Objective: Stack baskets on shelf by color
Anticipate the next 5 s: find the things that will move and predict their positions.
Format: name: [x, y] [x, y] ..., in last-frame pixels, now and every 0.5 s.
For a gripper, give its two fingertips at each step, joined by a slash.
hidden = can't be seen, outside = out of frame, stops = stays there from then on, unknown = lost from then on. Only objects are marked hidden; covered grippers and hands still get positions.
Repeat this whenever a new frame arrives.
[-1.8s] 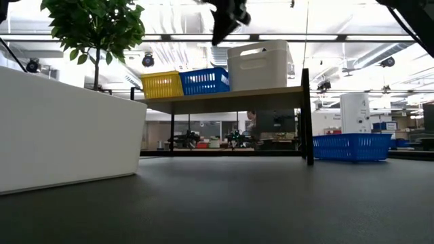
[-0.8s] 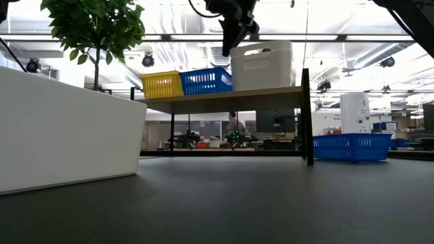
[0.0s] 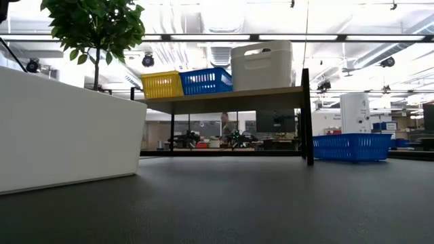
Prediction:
blue plastic basket: [351, 147] [351, 147] [351, 147] [351, 147] [351, 147] [353, 147] [384, 138] [382, 39] [291, 27] [200, 14] [203, 43]
right gripper: outside [339, 40]/[342, 40] [358, 93]/[362, 93] [359, 118]/[362, 118] [357, 132]/[360, 133] [355, 148]/[353, 146] [357, 136]/[359, 134] outside outside outside outside

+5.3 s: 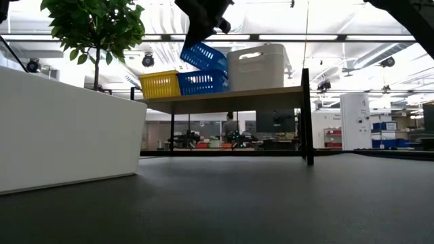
blue plastic basket: [205, 60] [205, 63] [204, 68] [203, 75] [203, 79] stops
right gripper: [184, 49]/[187, 49] [184, 52]/[187, 53] [192, 50]/[196, 50] [205, 43]/[209, 44] [222, 41]/[226, 42] [238, 49]/[241, 49] [248, 51]/[251, 51] [250, 45]/[253, 46] [252, 40]/[256, 41] outside outside

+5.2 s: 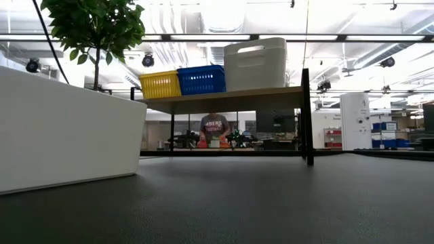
white plastic bin: [62, 130] [62, 130] [62, 130] [62, 130] [62, 130] [62, 130] [62, 130] [67, 112] [71, 85] hidden hidden

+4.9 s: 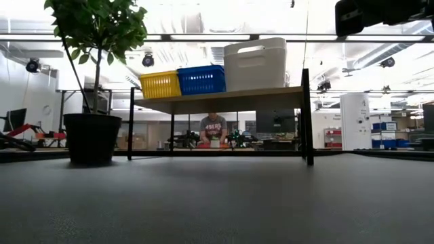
white plastic bin: hidden [256, 1] [249, 8] [247, 14] [249, 19] [251, 26] [252, 32] [253, 35] stops
left gripper: outside outside outside outside outside [265, 12]/[263, 13] [264, 13]/[262, 14] [263, 14]/[261, 15] [263, 14]/[260, 17] [258, 1]/[256, 7] outside

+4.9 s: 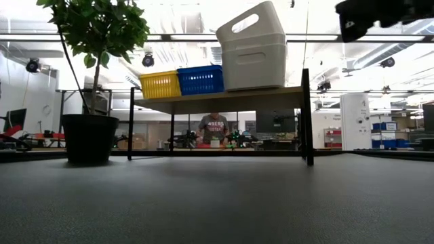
white plastic bin: [252, 36] [252, 36] [252, 36] [252, 36] [253, 47] [253, 55] stops
right gripper: outside outside outside outside [263, 4]/[265, 7] [255, 5]/[258, 8] [258, 25]/[261, 27] [268, 47]/[271, 47] [272, 48]/[276, 49] [275, 41]/[278, 41] outside

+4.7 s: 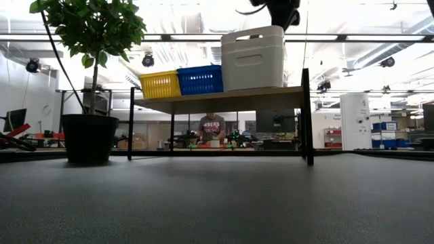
yellow plastic basket: hidden hidden hidden hidden hidden [350, 128] [299, 136] [249, 145] stops
left gripper: outside outside outside outside outside outside outside outside outside [248, 19]/[239, 39] [252, 76]/[241, 87]
right gripper: [276, 38]/[279, 39] outside outside outside outside [324, 118]/[326, 117] [273, 110]/[276, 111] [239, 72]/[243, 76] [281, 21]/[284, 25] [319, 5]/[322, 8] [334, 14]/[337, 16]

